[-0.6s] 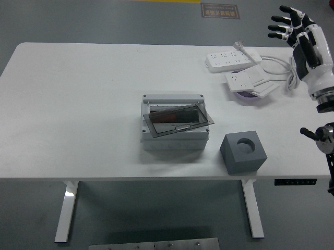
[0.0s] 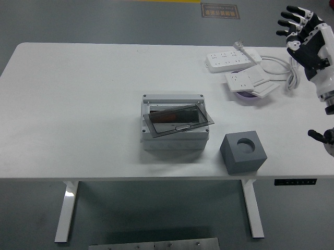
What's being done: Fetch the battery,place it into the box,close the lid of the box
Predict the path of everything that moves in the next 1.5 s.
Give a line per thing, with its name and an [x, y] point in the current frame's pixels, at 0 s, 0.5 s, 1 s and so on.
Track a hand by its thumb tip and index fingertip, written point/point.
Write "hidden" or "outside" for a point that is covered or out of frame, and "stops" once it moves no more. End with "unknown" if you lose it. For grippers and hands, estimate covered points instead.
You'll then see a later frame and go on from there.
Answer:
black and white robot hand: [291, 38]/[288, 8] [280, 36]/[284, 11] [276, 39]/[295, 8] [308, 24]/[297, 12]

